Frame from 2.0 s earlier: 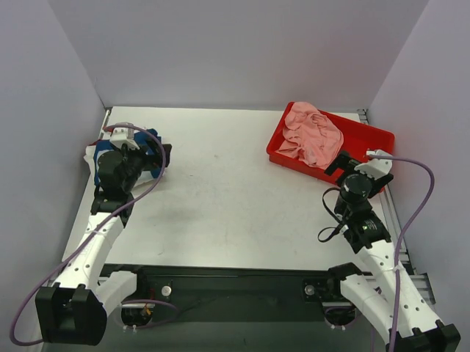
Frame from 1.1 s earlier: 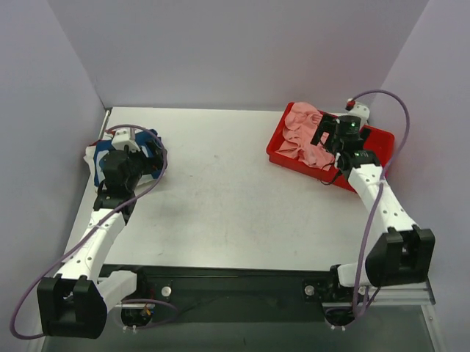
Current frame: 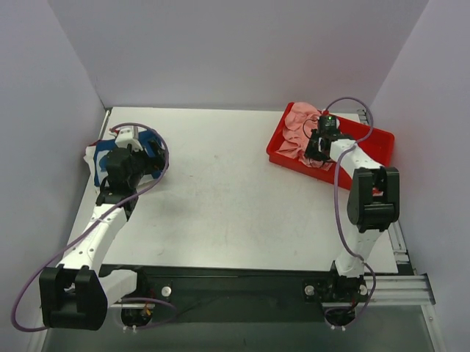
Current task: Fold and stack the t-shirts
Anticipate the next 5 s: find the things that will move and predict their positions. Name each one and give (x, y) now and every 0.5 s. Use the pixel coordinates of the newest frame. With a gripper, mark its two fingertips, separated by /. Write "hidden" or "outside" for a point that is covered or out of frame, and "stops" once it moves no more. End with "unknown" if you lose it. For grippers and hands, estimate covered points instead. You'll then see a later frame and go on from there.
pink t-shirt: (310, 136) (309, 136) (291, 140) (243, 152) (235, 184) (236, 185) stops
robot's left gripper: (144, 154)/(166, 151) (144, 154)/(167, 151) (145, 151)/(168, 148) (146, 150)/(169, 148) (154, 153)/(178, 152) (184, 181)/(207, 185) (220, 196)/(241, 205) (227, 192)/(247, 198) (225, 180)/(239, 183) (229, 183)/(240, 185) (223, 176)/(223, 176)
robot's right gripper: (306, 155)/(309, 157) (314, 120)/(316, 120) (265, 90)/(268, 89) (226, 79)/(229, 77) (231, 165)/(244, 161) (246, 187)/(267, 184) (272, 181)/(293, 184) (270, 181)/(290, 183) (264, 187)/(284, 190) (260, 184)/(275, 187) (268, 181)/(270, 181)

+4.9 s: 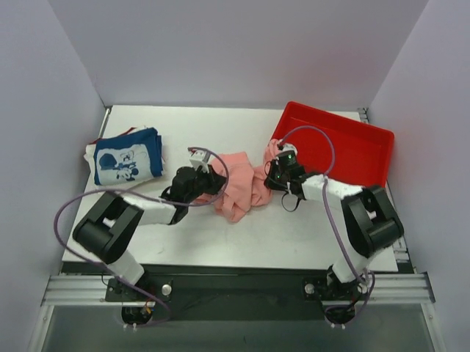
pink t-shirt: (238, 184) (251, 189) (257, 197) (257, 199) (257, 200) (257, 200) (257, 200) (257, 200) (259, 199) (257, 179) (252, 173)
robot's left gripper: (226, 179)/(226, 179) (201, 170)/(201, 170) (191, 181)/(191, 181) (180, 189)/(196, 190) (178, 207)/(193, 206) (183, 218)/(195, 217) (187, 224)/(195, 224) (192, 225)/(193, 225) (192, 212)/(192, 212) (165, 178)/(165, 178) (163, 162)/(163, 162)
robot's right gripper: (265, 183)/(268, 184) (296, 167)/(299, 167) (306, 172)/(309, 173) (308, 175)/(311, 176) (306, 173)/(309, 174) (305, 173)/(308, 174) (305, 173)/(308, 174) (305, 173)/(308, 174) (304, 172)/(307, 172) (299, 136)/(304, 137) (288, 161)/(308, 165)

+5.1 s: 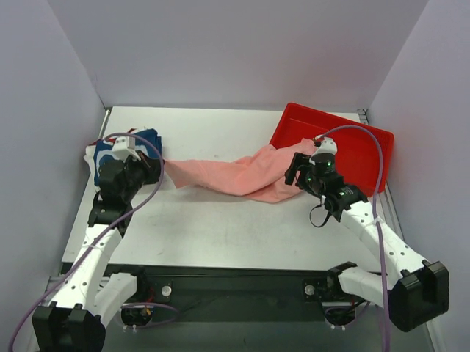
pink t-shirt: (251, 173) (251, 172) (247, 170) (243, 171) (246, 178) (247, 181) (247, 181) (247, 182) (246, 182) (238, 171) (230, 159)
robot's left gripper: (162, 160)/(162, 160) (162, 155)/(162, 155) (160, 154)/(160, 154) (139, 133)/(139, 133) (146, 142)/(146, 142) (146, 143)/(146, 143) (147, 143)/(147, 143) (148, 143)/(148, 143) (149, 143)/(149, 143) (150, 130)/(150, 130) (116, 85)/(116, 85)
robot's right gripper: (286, 173)/(305, 176) (289, 185)/(306, 190) (293, 182)/(295, 183) (310, 168)/(313, 169) (296, 193)/(313, 197) (268, 239)/(281, 239) (258, 242)/(271, 241) (255, 243)/(266, 242) (270, 240)/(273, 240) (293, 178)/(296, 178) (338, 129)/(342, 128)

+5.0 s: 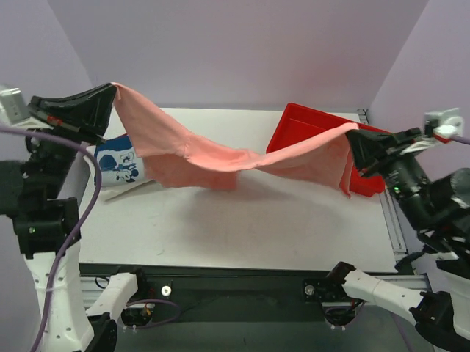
pink t-shirt: (229, 158) (230, 195) (225, 162) (234, 159) (241, 191) (243, 203) (245, 203) (247, 208) (247, 207) (244, 201) (239, 192)
robot's left gripper: (111, 84)/(111, 84) (87, 78)/(87, 78) (142, 65)/(142, 65) (119, 63)/(119, 63) (63, 94)/(63, 94) (133, 57)/(134, 57) (177, 106)/(195, 105) (193, 164)/(215, 167) (189, 192)/(210, 192) (191, 178)/(210, 176) (190, 161)/(208, 158)
robot's right gripper: (344, 127)/(348, 126) (371, 108)/(376, 107) (318, 96)/(321, 96) (350, 81)/(354, 81) (426, 102)/(431, 102) (344, 84)/(347, 84) (308, 111)/(334, 118) (274, 160)/(301, 161) (262, 195)/(287, 198) (253, 194)/(277, 197) (249, 187)/(272, 191)

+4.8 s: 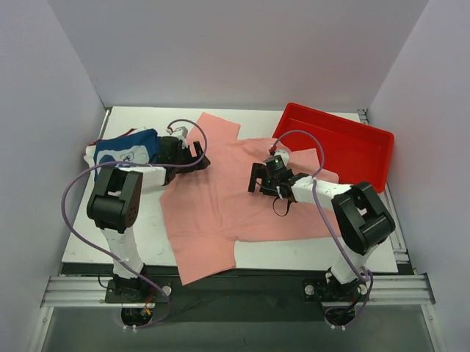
pink t-shirt: (239, 194) (239, 191) (239, 190) (239, 187) (242, 178) stops
robot's left gripper: (191, 166)/(209, 163) (189, 160)/(207, 157) (193, 179)/(212, 180) (189, 179)/(207, 177) (194, 164)/(212, 162) (177, 175)/(201, 176) (142, 210)/(166, 201) (148, 220)/(171, 210) (149, 240)/(168, 231) (155, 243)/(167, 237) (165, 236)/(165, 236)
robot's right gripper: (249, 187)/(272, 191) (248, 192)/(272, 194) (240, 204)/(264, 204) (234, 200)/(257, 200) (235, 190)/(258, 191) (236, 178)/(259, 178) (246, 176)/(269, 178) (252, 179)/(274, 181) (262, 182)/(284, 186) (267, 182)/(288, 187) (267, 181)/(288, 187)

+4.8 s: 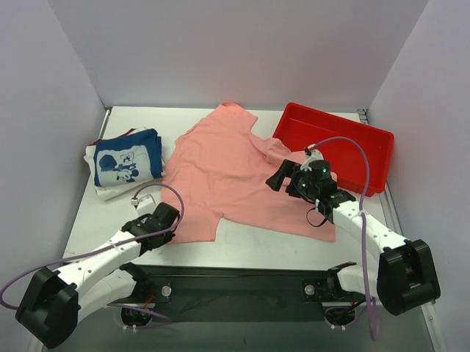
robot's left gripper: (164, 237)/(165, 236) (166, 231)/(166, 231) (164, 213)/(164, 213) (169, 214)/(169, 214) (167, 214)/(167, 214) (167, 214)/(167, 214) (168, 214)/(168, 214) (169, 215)/(169, 215) (164, 214)/(164, 214) (158, 214)/(158, 214) (153, 222)/(153, 222)
robot's right gripper: (267, 181)/(288, 187) (269, 183)/(290, 189) (268, 201)/(291, 207) (255, 203)/(279, 208) (300, 218)/(325, 232) (320, 217)/(340, 238) (322, 223)/(337, 241) (326, 232)/(328, 235) (317, 237)/(319, 239) (319, 244)/(321, 246) (320, 251)/(323, 252)

